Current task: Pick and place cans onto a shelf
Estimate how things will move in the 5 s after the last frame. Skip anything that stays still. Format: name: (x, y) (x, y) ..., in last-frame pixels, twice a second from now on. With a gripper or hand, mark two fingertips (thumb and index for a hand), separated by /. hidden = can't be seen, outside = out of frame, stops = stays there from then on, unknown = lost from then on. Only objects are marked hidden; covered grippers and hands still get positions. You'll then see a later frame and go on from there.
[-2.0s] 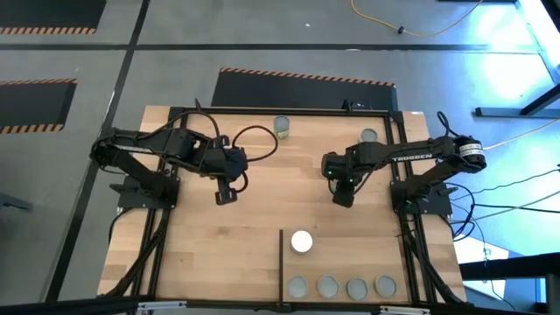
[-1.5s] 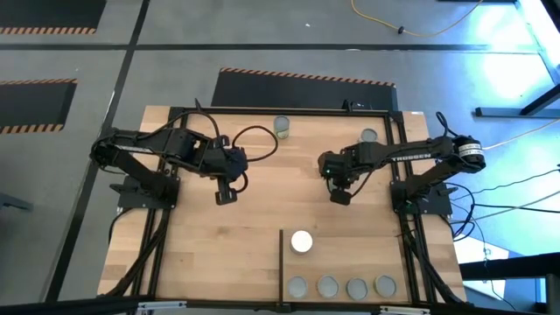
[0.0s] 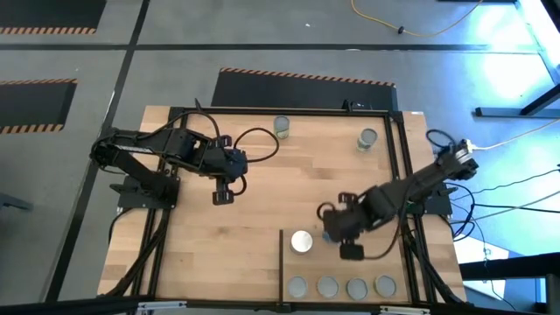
silver-topped can: (332, 234) hidden hidden hidden hidden (328, 246) stops
robot's left gripper: (239, 175)/(239, 175) (239, 175)/(239, 175) (239, 175)/(239, 175) (239, 175)/(239, 175) (239, 172)/(239, 172) (248, 142)/(248, 145) (267, 132)/(266, 135) (268, 115)/(268, 117) (270, 106)/(270, 108) (275, 123)/(275, 124) (271, 112)/(271, 114)
robot's right gripper: (339, 231)/(339, 231) (333, 251)/(333, 251) (334, 256)/(334, 254) (332, 256)/(331, 254) (329, 256)/(329, 254) (325, 208)/(325, 207) (332, 146)/(333, 145) (349, 92)/(350, 91) (362, 73)/(363, 72) stops

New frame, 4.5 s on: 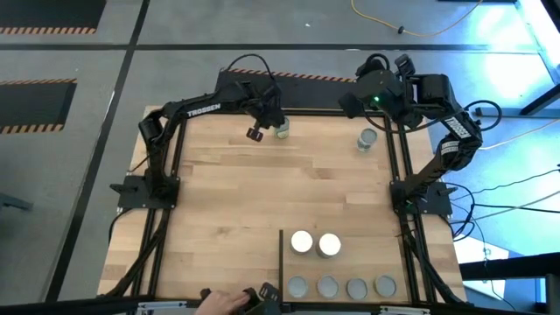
robot's left gripper: (275, 123)/(275, 124) (271, 112)/(271, 114) (274, 117)/(274, 118) (276, 113)/(276, 115) (275, 116)/(275, 117) (271, 122)/(271, 122) (270, 132)/(270, 132) (257, 150)/(257, 150) (246, 139)/(246, 139) (232, 136)/(232, 136) (232, 134)/(232, 134)
robot's right gripper: (360, 74)/(362, 73) (359, 76)/(360, 75) (359, 76)/(360, 75) (358, 78)/(359, 77) (357, 79)/(358, 78) (357, 79)/(358, 78) (355, 81)/(356, 80) (338, 97)/(339, 96) (310, 104)/(311, 99) (292, 121)/(292, 116) (284, 127)/(285, 122)

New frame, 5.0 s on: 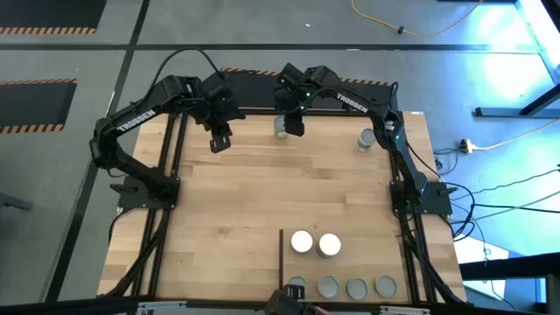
hand on the left: outside outside outside outside outside outside (226, 309)/(237, 293) (239, 301)/(252, 287) (229, 290)/(241, 276) (223, 289)/(228, 273) (219, 290)/(224, 275)
robot's left gripper: (232, 134)/(232, 134) (232, 134)/(232, 134) (231, 122)/(231, 122) (231, 117)/(231, 117) (227, 117)/(230, 120) (248, 113)/(248, 118) (266, 115)/(265, 119) (272, 122)/(270, 125) (269, 119)/(266, 123) (274, 110)/(273, 114) (277, 113)/(276, 117)
robot's right gripper: (284, 127)/(285, 122) (292, 110)/(293, 106) (290, 109)/(293, 105) (290, 109)/(292, 105) (290, 109)/(292, 105) (294, 106)/(295, 102) (318, 81)/(320, 76) (328, 76)/(330, 71) stops

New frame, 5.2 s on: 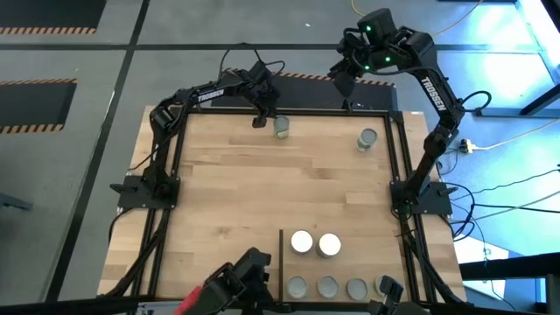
pink, green and blue can: (281, 127) (277, 128) (276, 128) (275, 128) (273, 128) (268, 125) (278, 122) (304, 144) (332, 167) (346, 173) (342, 144)
hand on the left: (219, 291)/(224, 277) (220, 290)/(226, 275) (222, 290)/(227, 274) (223, 290)/(228, 274) (223, 291)/(227, 275) (219, 296)/(225, 282) (222, 312)/(232, 299) outside outside outside outside
robot's left gripper: (279, 115)/(278, 118) (278, 113)/(277, 117) (278, 115)/(278, 119) (277, 117)/(276, 118) (273, 120)/(273, 121) (270, 114)/(270, 114) (281, 106)/(281, 106) (306, 130)/(306, 130) (335, 154)/(335, 154) (352, 167)/(352, 167) (343, 131)/(343, 131)
robot's right gripper: (328, 76)/(330, 71) (328, 76)/(330, 71) (327, 76)/(330, 71) (327, 76)/(330, 71) (327, 76)/(330, 71) (329, 78)/(331, 73) (341, 86)/(342, 80) (359, 92)/(359, 86) (374, 97)/(374, 90) stops

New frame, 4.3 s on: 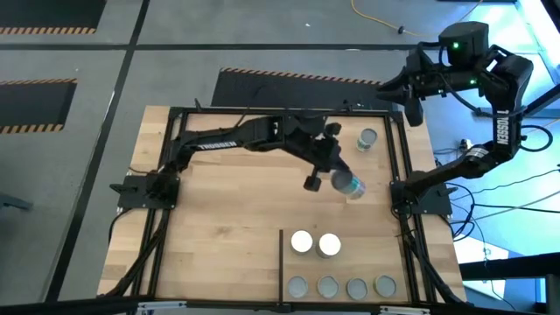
pink, green and blue can: (348, 185) (344, 155) (339, 126) (333, 109) (328, 103) (326, 102) (327, 104) (331, 105) (332, 105) (328, 102) (326, 100)
robot's left gripper: (348, 169)/(348, 169) (348, 145)/(348, 145) (335, 116)/(335, 116) (327, 101)/(327, 101) (326, 99)/(326, 99) (322, 97)/(322, 97) (326, 98)/(326, 98) (331, 99)/(331, 99) stops
robot's right gripper: (375, 97)/(376, 90) (376, 97)/(377, 91) (368, 107)/(369, 101) (342, 116)/(343, 110) (339, 107)/(342, 102) (340, 104)/(343, 99) (337, 105)/(340, 101) (342, 105)/(345, 100) (341, 106)/(344, 101) (338, 109)/(340, 105) (336, 109)/(339, 104)

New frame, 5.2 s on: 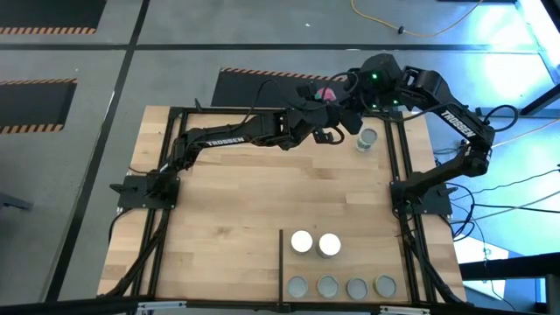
pink, green and blue can: (326, 100) (328, 101) (329, 101) (330, 101) (332, 103) (333, 104) (333, 105) (334, 105) (342, 112) (370, 122) (380, 158)
robot's left gripper: (331, 100)/(331, 100) (331, 100)/(331, 100) (332, 100)/(332, 100) (332, 101)/(332, 101) (334, 104)/(334, 104) (338, 107)/(338, 107) (338, 107)/(338, 108) (342, 107)/(342, 108) (328, 103)/(328, 105) (311, 134)/(311, 134) (281, 154)/(281, 154)
robot's right gripper: (336, 109)/(339, 104) (334, 111)/(337, 105) (336, 107)/(339, 102) (338, 106)/(341, 100) (338, 107)/(341, 101) (340, 109)/(343, 104) (341, 107)/(341, 106) (342, 106)/(342, 105) (351, 108)/(351, 108) (380, 116)/(380, 116) (390, 151)/(390, 151)

